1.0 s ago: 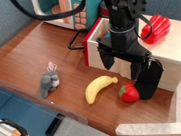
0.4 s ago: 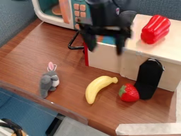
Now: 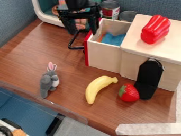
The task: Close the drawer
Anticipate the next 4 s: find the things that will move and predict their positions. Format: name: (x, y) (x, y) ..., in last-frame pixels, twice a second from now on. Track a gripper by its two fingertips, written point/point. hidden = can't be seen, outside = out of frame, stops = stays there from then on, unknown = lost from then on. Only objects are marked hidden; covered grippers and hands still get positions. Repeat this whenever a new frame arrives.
wooden drawer with red front: (104, 45) (104, 45) (104, 45) (104, 45) (104, 46) (109, 46) (116, 47) (119, 48) (120, 48)
black robot gripper: (73, 35)/(94, 34) (66, 33)/(86, 31) (65, 43)/(82, 41) (69, 49)/(78, 47) (72, 50)/(76, 49) (80, 50)/(85, 49) (93, 49)/(97, 49) (105, 53)/(110, 52) (100, 48)/(111, 47)

